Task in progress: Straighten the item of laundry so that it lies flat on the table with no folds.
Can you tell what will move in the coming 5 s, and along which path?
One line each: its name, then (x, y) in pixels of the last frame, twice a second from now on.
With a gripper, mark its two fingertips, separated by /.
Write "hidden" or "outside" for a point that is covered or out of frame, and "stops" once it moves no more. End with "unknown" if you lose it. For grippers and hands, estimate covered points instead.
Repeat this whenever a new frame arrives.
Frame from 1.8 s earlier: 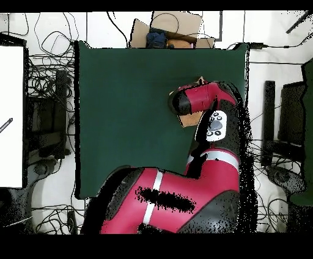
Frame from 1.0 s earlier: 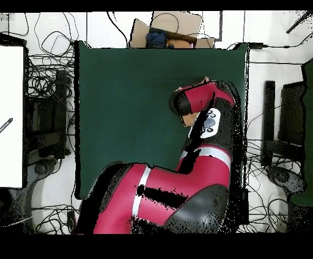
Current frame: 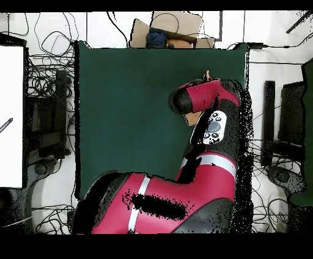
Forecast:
tan towel: (196, 99) (195, 98) (195, 98) (195, 98) (195, 98) (194, 98) (194, 99) (192, 100) (186, 102) (179, 100) (175, 99)
gripper: (205, 84)/(214, 80) (204, 82)/(213, 78) (204, 83)/(213, 79) (204, 83)/(213, 79) (204, 83)/(212, 79) (207, 82)/(207, 82) (206, 83)/(206, 83) (204, 83)/(204, 83) (201, 94)/(202, 94) (200, 94)/(201, 94) (195, 91)/(196, 91)

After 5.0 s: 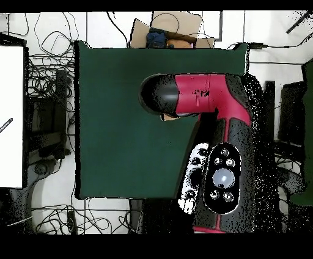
tan towel: (175, 99) (167, 108) (164, 110) (163, 105) (162, 101) (161, 99) (160, 105) (159, 110) (159, 114) (161, 117) (159, 118)
gripper: (195, 91)/(195, 91) (184, 98)/(184, 98) (179, 97)/(179, 97) (175, 87)/(176, 87) (175, 85)/(175, 85) (172, 86)/(173, 86) (174, 92)/(174, 92) (174, 99)/(175, 99) (173, 105)/(173, 105) (175, 111)/(176, 111) (170, 111)/(170, 111)

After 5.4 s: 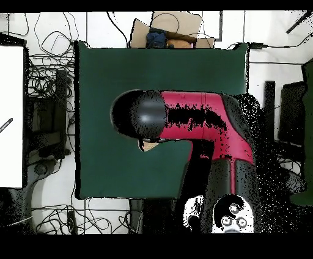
tan towel: (158, 119) (159, 120) (159, 120) (159, 120) (159, 117) (163, 114) (168, 110) (172, 101) (174, 96) stops
gripper: (168, 113)/(169, 113) (168, 114)/(168, 114) (168, 114)/(168, 114) (167, 113)/(168, 113) (169, 110)/(169, 110) (176, 108)/(176, 108) (177, 108)/(186, 108) (173, 106)/(187, 106) (174, 105)/(188, 105) (174, 105)/(188, 105) (178, 100)/(191, 99)

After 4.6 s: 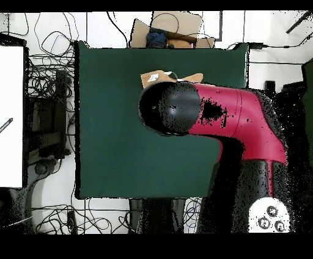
tan towel: (174, 96) (174, 96) (174, 96) (174, 96) (174, 96) (174, 96) (175, 95) (180, 95) (188, 93) (192, 92) (195, 91)
gripper: (174, 105)/(188, 105) (178, 96)/(191, 96) (173, 90)/(185, 89) (166, 98)/(177, 97) (161, 100)/(171, 99) (158, 100)/(168, 99) (162, 99)/(172, 97) (169, 96)/(179, 95) (180, 93)/(189, 91) (186, 92)/(195, 90) (191, 89)/(201, 87)

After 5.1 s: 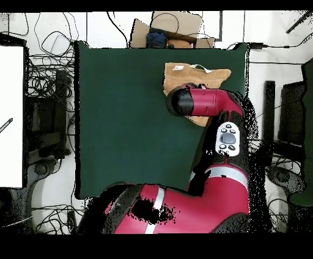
gripper: (192, 88)/(202, 86) (194, 82)/(204, 81) (193, 82)/(203, 81) (187, 82)/(196, 81) (185, 84)/(195, 82) (188, 86)/(197, 84) (192, 88)/(202, 85) (197, 89)/(206, 86) (198, 91)/(207, 89) (202, 96)/(211, 95) (202, 101)/(211, 99)

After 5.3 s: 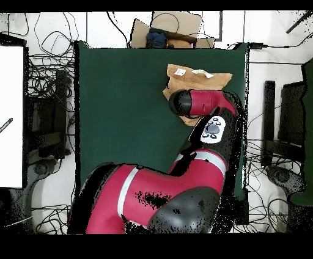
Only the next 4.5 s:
tan towel: (196, 94) (195, 94) (194, 94) (193, 93) (191, 92) (189, 91) (183, 91) (174, 92) (171, 94) (172, 99)
gripper: (201, 101)/(210, 100) (201, 99)/(210, 100) (199, 98)/(208, 99) (199, 97)/(202, 97) (197, 95)/(197, 95) (197, 95)/(197, 95) (191, 94)/(191, 94) (176, 96)/(176, 96) (168, 96)/(168, 96) (169, 102)/(169, 102)

